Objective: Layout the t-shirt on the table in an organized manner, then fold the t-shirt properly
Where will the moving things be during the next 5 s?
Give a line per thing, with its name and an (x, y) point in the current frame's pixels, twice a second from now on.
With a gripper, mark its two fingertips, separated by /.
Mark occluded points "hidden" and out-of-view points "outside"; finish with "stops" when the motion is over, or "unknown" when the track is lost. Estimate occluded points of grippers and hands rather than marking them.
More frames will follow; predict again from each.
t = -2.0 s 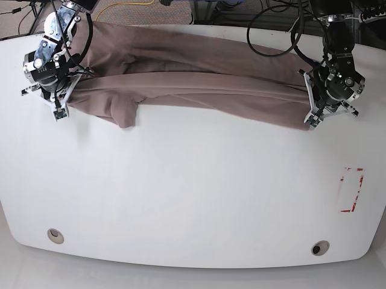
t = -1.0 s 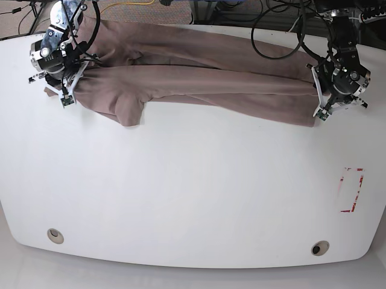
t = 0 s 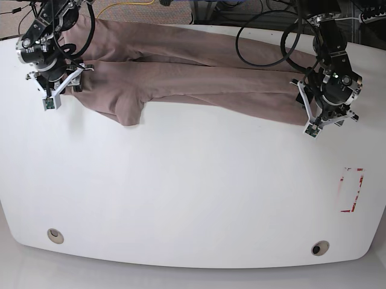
dusty pink t-shirt: (185, 73) (185, 73) (181, 83) (179, 91) (178, 95) (177, 95) stops
robot's left gripper: (323, 120)/(307, 111) (311, 95)/(304, 91) (311, 109)/(305, 105) (307, 123)/(299, 119) (312, 138)/(302, 133) (323, 151)/(312, 146) (334, 151)/(323, 145) (334, 151)/(323, 145) (334, 150)/(323, 145) (330, 146)/(319, 140) (324, 146)/(313, 140)
robot's right gripper: (79, 92)/(62, 93) (82, 77)/(80, 77) (81, 99)/(78, 99) (77, 110)/(74, 110) (82, 123)/(63, 125) (123, 143)/(104, 148) (142, 143)/(124, 148) (130, 148)/(128, 148) (118, 132)/(116, 133) (123, 90)/(122, 91) (126, 77)/(109, 83)

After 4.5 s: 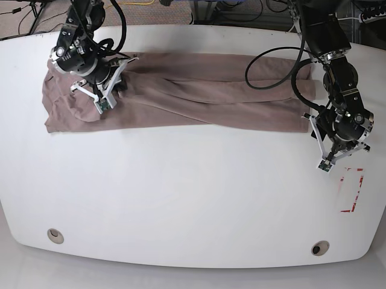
dusty pink t-shirt: (177, 92) (177, 92) (177, 92) (177, 92) (173, 91) (167, 89) (167, 89) (165, 89) stops
robot's left gripper: (330, 146)/(319, 140) (324, 146)/(313, 140) (320, 142)/(309, 135) (320, 142)/(309, 135) (320, 142)/(309, 135) (319, 142)/(309, 135) (315, 134)/(304, 127) (307, 113)/(297, 106) (306, 106)/(296, 99) (312, 108)/(302, 102) (330, 118)/(320, 112)
robot's right gripper: (123, 90)/(122, 91) (126, 77)/(109, 83) (106, 111)/(89, 116) (107, 121)/(91, 124) (79, 90)/(69, 91) (66, 95)/(54, 96) (71, 92)/(60, 93) (70, 90)/(61, 91) (63, 92)/(53, 93) (66, 94)/(56, 95) (66, 96)/(64, 96)

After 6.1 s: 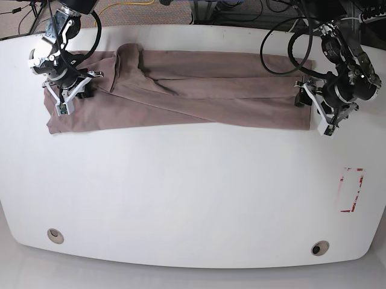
dusty pink t-shirt: (174, 89) (174, 89) (174, 89) (174, 89) (172, 92) (165, 92) (152, 93) (144, 93) stops
robot's left gripper: (316, 113)/(297, 107) (324, 95)/(307, 92) (314, 102)/(299, 100) (293, 101)/(288, 100) (300, 106)/(298, 105) (239, 107)/(237, 105) (198, 117)/(196, 115) (185, 110)/(182, 107) (178, 120)/(174, 114) (183, 139)/(173, 123) (226, 126)/(216, 112)

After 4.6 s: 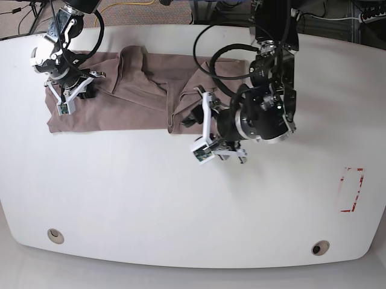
dusty pink t-shirt: (144, 92) (144, 92) (144, 92) (144, 92) (144, 92) (144, 92) (148, 92) (153, 91) (154, 94) (164, 98) (173, 103)
robot's left gripper: (195, 141)/(184, 126) (226, 122)/(215, 109) (198, 102)/(192, 87) (170, 86)/(169, 70) (161, 111)/(158, 94) (226, 123)/(224, 120) (236, 112)/(234, 109) (243, 110)/(241, 107) (248, 117)/(246, 114) (265, 128)/(263, 125) (268, 129)/(265, 126)
robot's right gripper: (90, 95)/(88, 95) (91, 95)/(89, 95) (91, 95)/(89, 95) (91, 95)/(89, 95) (91, 95)/(89, 95) (91, 95)/(89, 95) (91, 97)/(89, 97) (84, 114)/(73, 116) (61, 131)/(32, 124) (60, 120)/(37, 112) (75, 109)/(54, 99)

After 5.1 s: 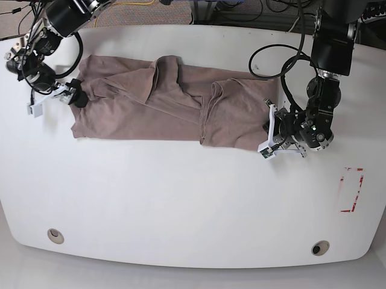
dusty pink t-shirt: (175, 104) (166, 106) (158, 108) (150, 111) (136, 114) (146, 115) (158, 114) (159, 114) (159, 114) (157, 115) (154, 117)
robot's left gripper: (268, 129)/(265, 126) (268, 129)/(266, 126) (265, 128)/(263, 125) (236, 128)/(234, 125) (199, 129)/(197, 125) (195, 131)/(193, 127) (194, 131)/(193, 127) (203, 145)/(201, 142) (209, 123)/(207, 120) (203, 117)/(200, 114) (200, 119)/(197, 116)
robot's right gripper: (82, 107)/(62, 98) (110, 114)/(91, 108) (107, 110)/(105, 110) (76, 122)/(74, 122) (86, 135)/(84, 135) (120, 133)/(118, 134) (146, 129)/(144, 130) (142, 130)/(140, 131) (142, 130)/(139, 131) (146, 130)/(144, 131) (154, 132)/(152, 133)

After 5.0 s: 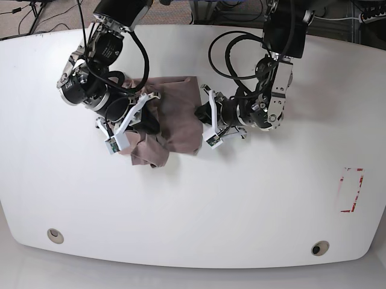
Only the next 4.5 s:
dusty pink t-shirt: (154, 117) (156, 118) (158, 118) (161, 116) (162, 116) (162, 116) (162, 116) stops
robot's left gripper: (200, 119)/(197, 116) (200, 119)/(197, 117) (200, 119)/(197, 116) (200, 119)/(197, 116) (206, 126)/(204, 123) (252, 160)/(249, 157) (309, 174)/(306, 171) (291, 174)/(288, 171) (209, 159)/(207, 155) (186, 112)/(185, 108)
robot's right gripper: (154, 132)/(152, 133) (160, 140)/(158, 141) (170, 138)/(165, 140) (183, 138)/(179, 140) (190, 134)/(173, 143) (170, 118)/(157, 125) (179, 91)/(169, 96) (200, 91)/(191, 99) (137, 141)/(129, 145) (133, 164)/(129, 166)

